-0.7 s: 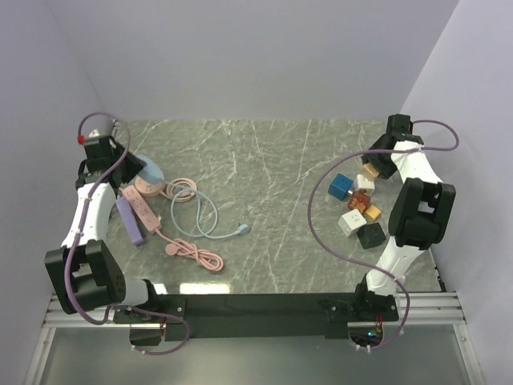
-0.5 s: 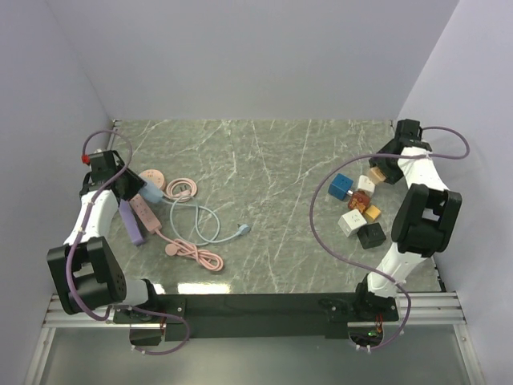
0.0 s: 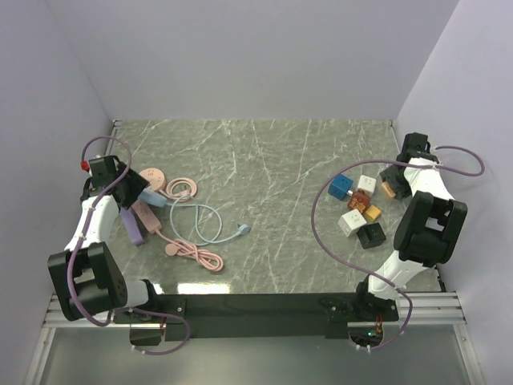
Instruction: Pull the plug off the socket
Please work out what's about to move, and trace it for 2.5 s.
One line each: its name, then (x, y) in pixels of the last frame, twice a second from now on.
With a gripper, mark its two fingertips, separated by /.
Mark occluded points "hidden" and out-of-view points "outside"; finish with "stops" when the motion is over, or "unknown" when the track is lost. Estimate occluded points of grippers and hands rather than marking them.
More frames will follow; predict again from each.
tan cube plug: (390, 188) (382, 195) (379, 197) (379, 197) hidden hidden
robot's left gripper: (136, 197)/(147, 183) (136, 192)/(152, 171) (147, 184)/(163, 165) (167, 174)/(183, 160) (174, 166)/(192, 158) (174, 158)/(193, 153)
robot's right gripper: (387, 184)/(397, 197) (376, 193)/(386, 206) (367, 183)/(383, 202) (332, 170)/(352, 181) (336, 183)/(358, 185) (341, 180)/(365, 181)

